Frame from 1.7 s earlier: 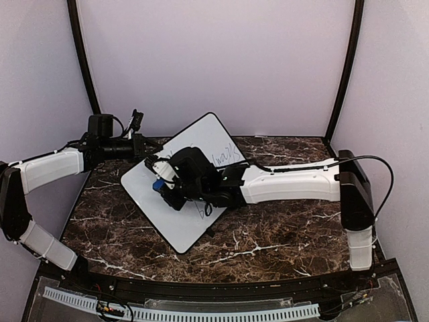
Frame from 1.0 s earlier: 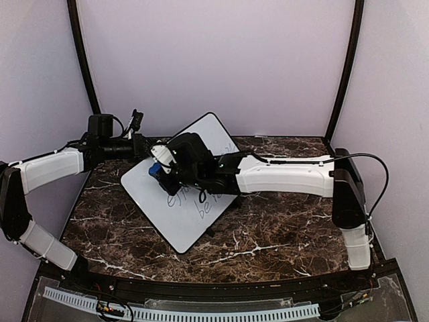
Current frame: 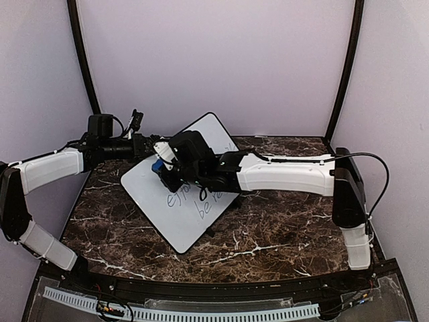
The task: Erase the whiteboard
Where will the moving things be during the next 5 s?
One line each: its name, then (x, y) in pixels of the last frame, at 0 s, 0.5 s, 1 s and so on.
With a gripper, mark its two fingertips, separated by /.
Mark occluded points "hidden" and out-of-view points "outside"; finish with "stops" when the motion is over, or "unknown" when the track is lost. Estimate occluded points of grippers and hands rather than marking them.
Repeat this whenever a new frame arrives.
blue eraser: (160, 167) (170, 178) (175, 186) (171, 189) (172, 189) (178, 177) (175, 165) (177, 166) (175, 161) (177, 159) (185, 174)
robot's right gripper: (160, 170)/(164, 166) (167, 177)/(171, 173) (173, 189)/(177, 184) (168, 189)/(172, 184) (171, 185)/(175, 180) (175, 170)/(180, 166) (178, 172)/(183, 168) (173, 163)/(178, 160) (178, 169)/(183, 165) (173, 154)/(178, 150) (184, 179)/(188, 175)

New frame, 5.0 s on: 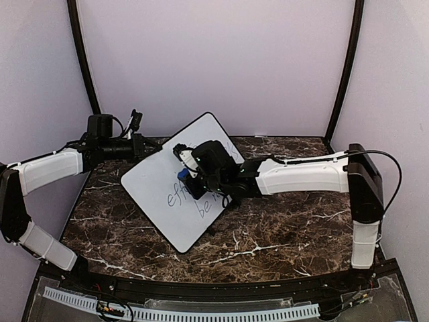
blue eraser: (185, 176) (177, 169) (182, 170) (182, 156) (188, 160) (185, 157) (186, 159) (183, 154) (189, 161) (183, 148) (191, 157)
robot's right gripper: (184, 179)/(189, 175) (175, 171)/(180, 167) (183, 174)/(188, 170) (180, 154)/(185, 151) (189, 165)/(194, 161) (180, 157)/(185, 154) (187, 167)/(192, 163) (180, 153)/(185, 150) (188, 164)/(193, 161) (182, 150)/(187, 147) (193, 164)/(198, 161)

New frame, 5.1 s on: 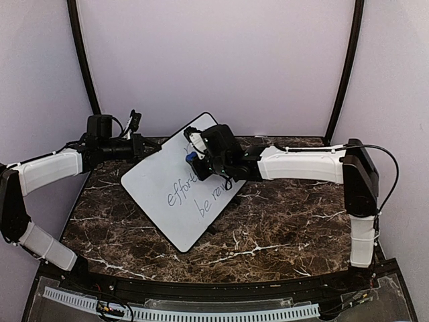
blue eraser: (193, 159) (188, 147) (193, 151) (194, 147) (199, 151) (197, 145) (194, 160) (176, 187) (155, 187) (154, 192) (155, 196)
robot's right gripper: (192, 162)/(197, 158) (190, 153)/(195, 150) (192, 154)/(197, 151) (196, 154)/(201, 151) (194, 148)/(199, 145) (198, 152)/(203, 150) (188, 160)/(193, 156) (181, 191)/(184, 186) (154, 189)/(158, 183) (147, 183)/(151, 177) (162, 203)/(165, 197)

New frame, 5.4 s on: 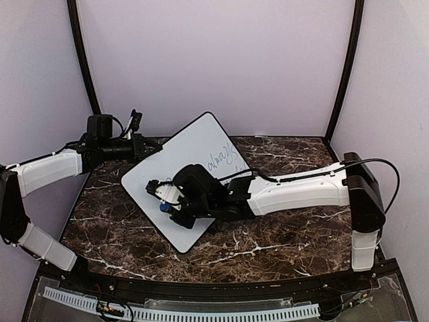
blue eraser: (167, 208) (153, 202) (163, 217) (147, 203) (164, 223) (169, 220) (180, 220) (184, 218) (181, 215) (172, 205) (160, 189)
robot's right gripper: (167, 209)/(170, 203) (148, 201)/(151, 195) (172, 224)/(174, 218) (144, 201)/(147, 195) (175, 229)/(177, 223) (150, 203)/(153, 197) (166, 202)/(169, 196) (177, 213)/(179, 207) (155, 194)/(158, 188) (183, 214)/(186, 209) (158, 185)/(161, 179)

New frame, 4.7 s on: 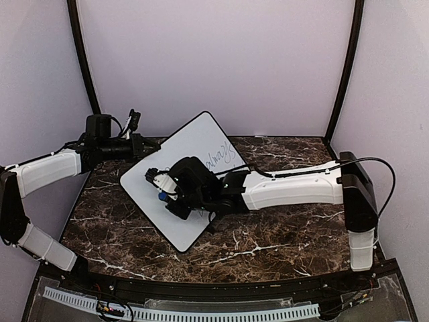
blue eraser: (165, 197) (170, 198) (180, 205) (170, 193) (174, 196) (170, 188) (168, 182) (160, 172) (172, 186) (181, 192) (165, 172)
robot's right gripper: (167, 198)/(170, 192) (169, 196)/(173, 191) (183, 210)/(186, 204) (160, 182)/(164, 177) (186, 208)/(189, 203) (160, 174)/(164, 169) (190, 206)/(194, 201) (163, 177)/(167, 172) (182, 195)/(186, 190) (178, 190)/(182, 185) (175, 182)/(179, 177)

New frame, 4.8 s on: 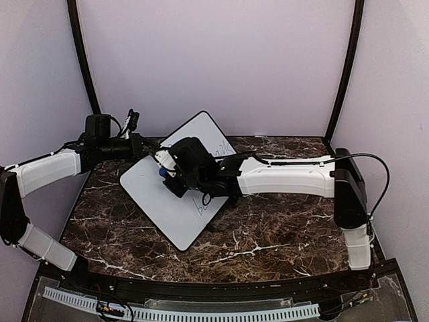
blue eraser: (165, 173) (166, 171) (167, 169) (190, 194) (169, 168) (191, 192) (187, 186) (180, 177) (182, 175) (184, 174) (187, 175)
robot's right gripper: (167, 175)/(171, 170) (195, 203)/(199, 198) (169, 170)/(173, 165) (192, 198)/(196, 193) (168, 167)/(172, 163) (192, 194)/(196, 190) (172, 171)/(176, 167) (183, 183)/(187, 178) (187, 187)/(191, 182) (182, 174)/(186, 169) (198, 191)/(201, 187)

